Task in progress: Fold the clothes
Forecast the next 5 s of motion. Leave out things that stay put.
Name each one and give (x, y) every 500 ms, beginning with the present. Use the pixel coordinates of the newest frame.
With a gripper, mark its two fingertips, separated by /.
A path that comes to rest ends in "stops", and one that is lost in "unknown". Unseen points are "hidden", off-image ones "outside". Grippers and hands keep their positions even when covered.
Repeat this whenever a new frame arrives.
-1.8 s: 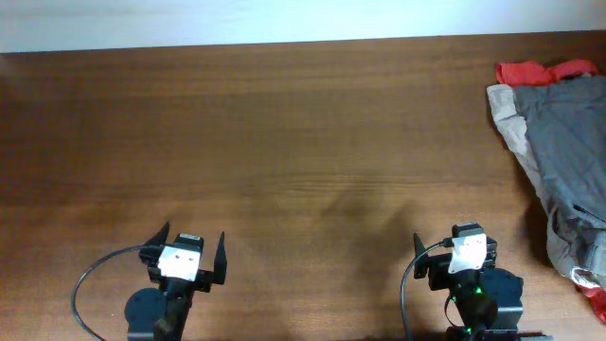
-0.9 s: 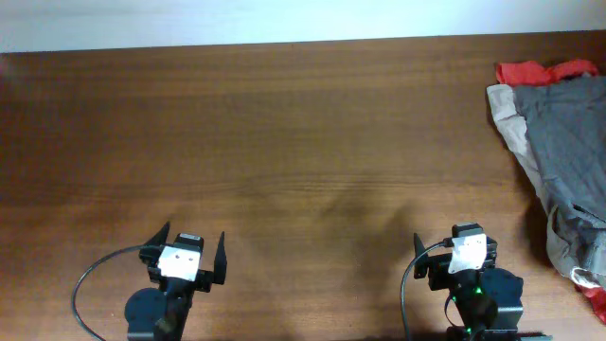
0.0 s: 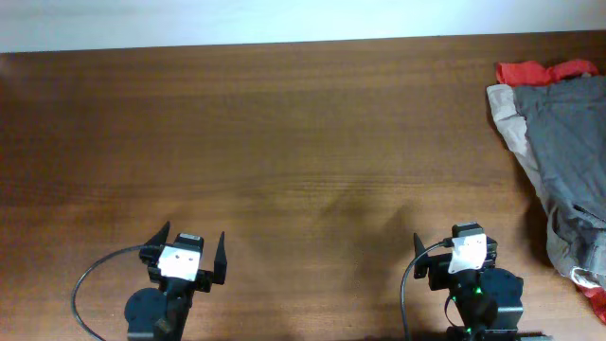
gray shorts: (574, 169) (574, 169) (574, 169) (574, 169) (574, 169) (574, 169) (574, 169) (574, 169) (574, 165) (565, 154) (493, 169)
robot's left gripper: (169, 223)/(220, 233) (169, 223)/(220, 233) (168, 204)/(223, 219) (148, 147)/(210, 163) (171, 110)/(223, 119) (187, 133)/(232, 138) (187, 136)/(232, 140) (187, 137)/(232, 141) (191, 140)/(236, 144) (191, 140)/(236, 144) (186, 120)/(233, 128)
robot's right gripper: (416, 236)/(463, 227) (407, 234)/(453, 220) (387, 243)/(425, 218) (431, 217)/(482, 211) (486, 189)/(544, 213) (550, 197)/(595, 240) (587, 218)/outside (589, 239)/outside (589, 252)/(590, 253) (554, 125)/(555, 125) (403, 117)/(404, 117)

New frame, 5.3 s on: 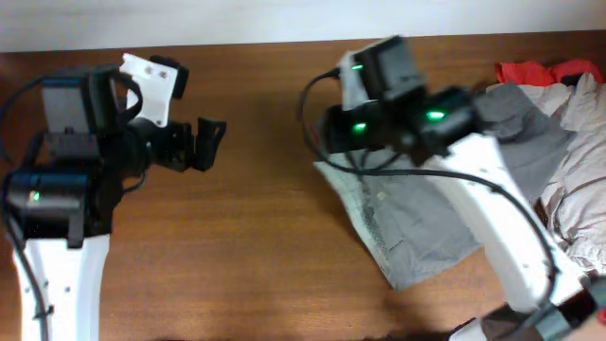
gray shorts: (443, 183) (420, 176) (420, 176) (420, 176) (420, 176) (420, 176) (420, 176) (413, 178) (379, 197) (346, 216) (346, 216)
robot's left gripper: (165, 108)/(220, 123) (164, 110)/(218, 125) (199, 128)/(242, 140) (220, 129)/(265, 148) (222, 125)/(266, 144) (222, 125)/(266, 144) (222, 125)/(266, 144) (222, 124)/(267, 143) (199, 117)/(248, 135) (194, 112)/(244, 130) (208, 126)/(255, 141)
robot's right gripper: (323, 131)/(324, 131) (332, 152)/(367, 146) (378, 185)/(419, 181) (385, 228)/(444, 228) (385, 265)/(434, 269) (381, 283)/(422, 285) (399, 283)/(419, 288) (391, 272)/(391, 272) (279, 282)/(279, 282) (275, 256)/(303, 234) (394, 142)/(424, 146)

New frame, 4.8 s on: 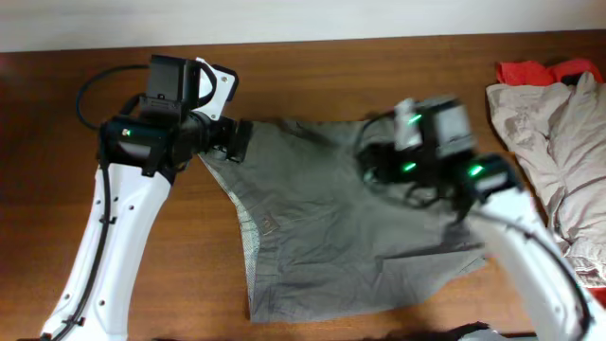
gray shorts: (346, 216) (346, 216) (346, 216) (371, 195) (388, 183) (389, 186) (389, 186) (389, 186) (390, 185) (377, 184) (325, 180)
robot's left gripper: (196, 117)/(246, 133) (223, 150)/(263, 158) (240, 182)/(266, 185) (242, 188)/(268, 191) (242, 185)/(269, 188) (245, 165)/(281, 169) (295, 153)/(314, 156) (296, 171)/(317, 170) (308, 167)/(316, 166) (289, 161)/(289, 161) (220, 155)/(220, 155)
robot's right gripper: (357, 160)/(394, 157) (391, 132)/(417, 135) (379, 130)/(396, 130) (419, 108)/(419, 109) (457, 85)/(469, 87) (448, 117)/(468, 126) (425, 112)/(444, 117) (451, 118)/(482, 115) (450, 128)/(480, 127) (452, 130)/(482, 130) (442, 139)/(469, 143)

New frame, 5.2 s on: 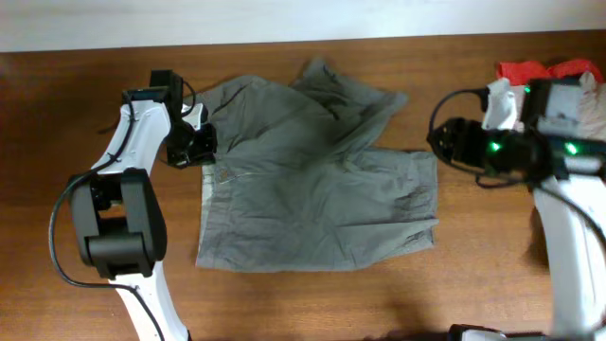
gray shorts: (308, 178) (308, 178) (308, 178) (309, 178) (310, 181) (312, 183) (312, 183) (312, 183) (312, 183) (314, 183) (323, 181)
robot's left gripper: (214, 161)/(214, 161) (212, 163)/(212, 163) (213, 162)/(213, 162) (219, 162)/(219, 162) (206, 160)/(214, 158) (270, 136)/(270, 136) (283, 190)/(283, 190) (291, 222)/(291, 222) (298, 224)/(298, 224) stops
robot's right gripper: (429, 137)/(458, 144) (396, 101)/(417, 110) (379, 111)/(389, 116) (412, 122)/(412, 122) (417, 109)/(436, 116) (372, 96)/(395, 92) (366, 103)/(393, 100) (367, 97)/(393, 94) (359, 113)/(383, 108) (368, 115)/(368, 115) (423, 92)/(423, 92)

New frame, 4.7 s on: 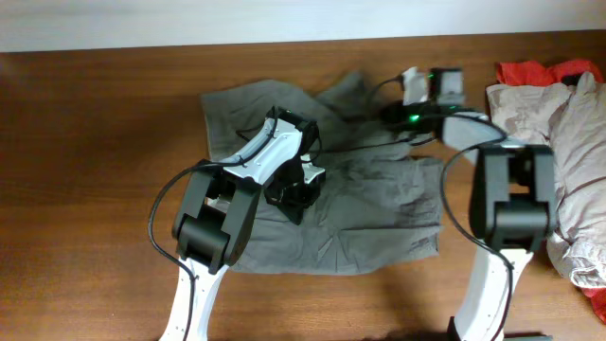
gray shorts: (315, 183) (330, 179) stops
robot's left gripper: (300, 223)/(300, 223) (302, 222)/(302, 222) (289, 197)/(294, 199) (219, 131)/(237, 135) (229, 139)/(246, 144) (251, 177)/(266, 182) (253, 177)/(268, 182) stops
robot's right gripper: (385, 111)/(385, 111) (422, 95)/(428, 96) (447, 108)/(468, 117) (481, 135)/(515, 147) (457, 226)/(484, 241) (418, 271)/(444, 286) (417, 257)/(437, 273) (424, 209)/(426, 211) (418, 236)/(438, 251) (419, 258)/(438, 270) (406, 258)/(422, 264)

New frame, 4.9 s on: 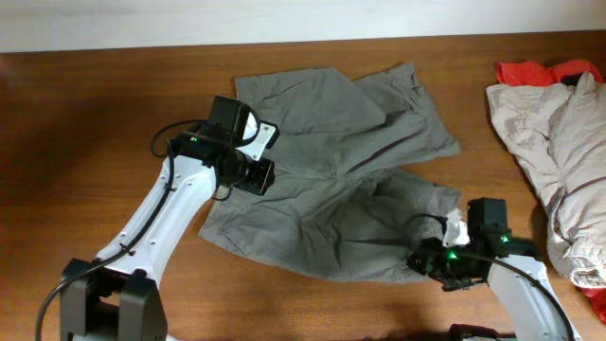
robot's left gripper: (256, 174)/(271, 180) (256, 174)/(271, 180) (250, 173)/(267, 178) (234, 191)/(256, 196) (235, 186)/(253, 188) (247, 198)/(251, 199) (238, 187)/(238, 187) (232, 191)/(249, 193) (247, 202)/(252, 202) (238, 202)/(238, 202) (209, 199)/(209, 199)
robot's right gripper: (408, 262)/(425, 270) (410, 269)/(410, 269) (430, 261)/(432, 262) (430, 260)/(430, 260) (428, 250)/(428, 250) stops

